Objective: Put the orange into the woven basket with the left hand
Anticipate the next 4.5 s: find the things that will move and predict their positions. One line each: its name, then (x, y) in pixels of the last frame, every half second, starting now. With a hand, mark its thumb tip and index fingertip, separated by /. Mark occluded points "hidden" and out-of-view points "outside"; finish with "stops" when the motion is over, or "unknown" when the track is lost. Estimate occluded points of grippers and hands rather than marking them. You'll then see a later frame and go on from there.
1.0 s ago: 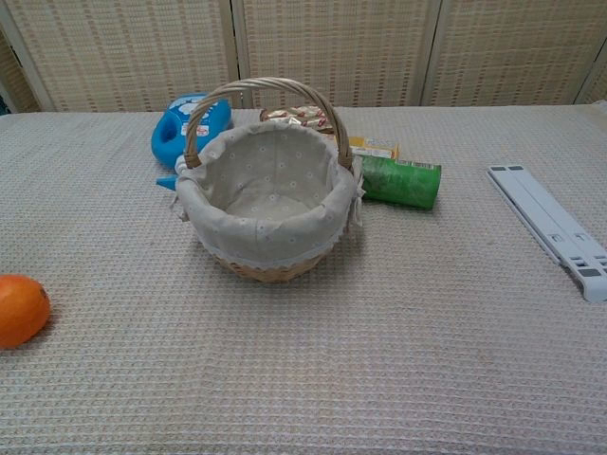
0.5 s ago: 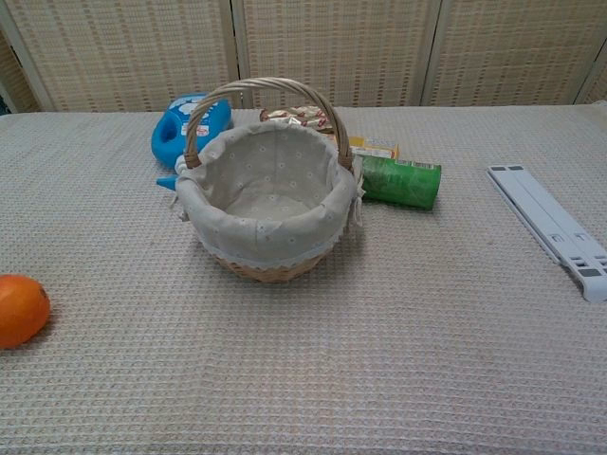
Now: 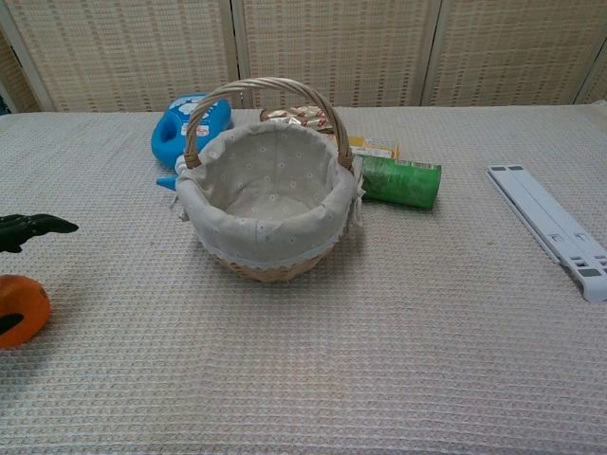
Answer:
orange: (13, 311) (12, 313) (12, 308) (28, 256) (65, 157) (138, 132) (197, 150) (210, 158) (221, 176) (260, 185)
left robot hand: (22, 317)/(77, 227) (32, 327)/(81, 244) (34, 324)/(79, 240) (54, 272)/(89, 202) (98, 171)/(115, 137) (174, 145)/(184, 122) (231, 165)/(241, 137) (241, 172)/(260, 114) (208, 190)/(235, 105) (83, 214)/(123, 129)

